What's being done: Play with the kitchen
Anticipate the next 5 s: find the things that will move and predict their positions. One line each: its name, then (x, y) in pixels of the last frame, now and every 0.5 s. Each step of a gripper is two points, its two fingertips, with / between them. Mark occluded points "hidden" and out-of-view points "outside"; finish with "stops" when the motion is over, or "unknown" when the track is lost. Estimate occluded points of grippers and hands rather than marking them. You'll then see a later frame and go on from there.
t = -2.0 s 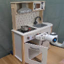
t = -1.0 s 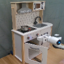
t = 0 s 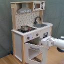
gripper: (40, 39)/(43, 37) (41, 41)/(44, 39) (41, 44)/(44, 42) (40, 47)/(43, 46) (39, 49)/(41, 48) (37, 51)/(40, 50) (37, 51)/(39, 51) (37, 52)/(39, 53) (37, 53)/(40, 55) (38, 53)/(40, 55) (39, 51)/(41, 54)

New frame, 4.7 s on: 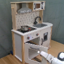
white oven door with window: (35, 55) (35, 55) (35, 55) (35, 55) (36, 55) (36, 54) (36, 52) (35, 51) (34, 50) (33, 49) (33, 49)
gripper: (38, 52)/(40, 55) (39, 50)/(41, 54) (40, 49)/(42, 53) (42, 49)/(42, 53) (43, 47)/(44, 52) (44, 47)/(45, 51) (42, 46)/(43, 50) (39, 44)/(41, 48) (37, 43)/(39, 47) (35, 42)/(38, 46) (34, 41)/(36, 44)

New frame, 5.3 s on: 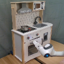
gripper: (34, 42)/(37, 45) (36, 42)/(39, 45) (38, 40)/(41, 43) (37, 39)/(40, 42) (37, 39)/(40, 41) (36, 39)/(40, 41) (36, 39)/(40, 40) (36, 37)/(40, 38) (35, 36)/(40, 37) (35, 36)/(40, 36) (36, 36)/(40, 35)

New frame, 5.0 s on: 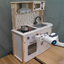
gripper: (36, 36)/(40, 35) (37, 35)/(40, 34) (36, 36)/(40, 34) (35, 36)/(39, 34) (37, 35)/(37, 35) stops

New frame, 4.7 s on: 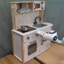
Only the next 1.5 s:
gripper: (37, 35)/(37, 35) (37, 35)/(37, 35) (37, 35)/(37, 35) (36, 35)/(38, 38)

